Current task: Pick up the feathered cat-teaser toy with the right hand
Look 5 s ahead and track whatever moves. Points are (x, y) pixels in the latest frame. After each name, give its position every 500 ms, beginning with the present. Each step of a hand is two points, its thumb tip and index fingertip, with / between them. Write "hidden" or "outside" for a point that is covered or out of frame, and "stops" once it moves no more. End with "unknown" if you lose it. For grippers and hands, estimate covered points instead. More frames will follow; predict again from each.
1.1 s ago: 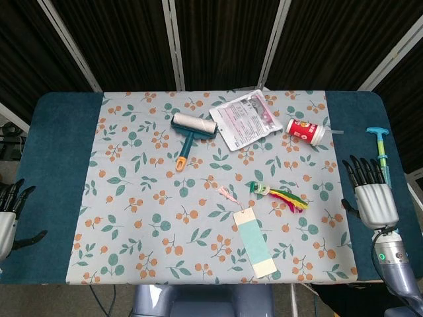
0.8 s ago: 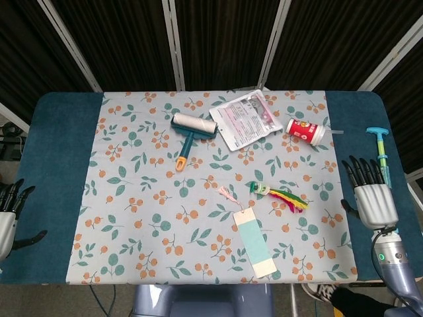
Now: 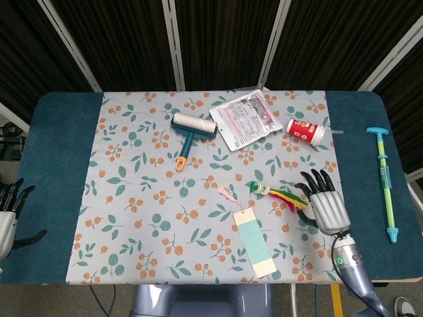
colorful feathered toy: (278, 196) (278, 196) (278, 196) (278, 196) (278, 196) (278, 196) (278, 196) (276, 193) (279, 190) (289, 185) (301, 177)
right robot hand: (299, 211)/(295, 186) (286, 213)/(284, 194) (293, 209)/(294, 193) (299, 207)/(299, 194) (301, 207)/(302, 197) (303, 206)/(303, 198) (302, 206)/(302, 199) (300, 201)/(300, 195) (301, 192)/(300, 185) (306, 180)/(305, 173) (312, 171)/(311, 163)

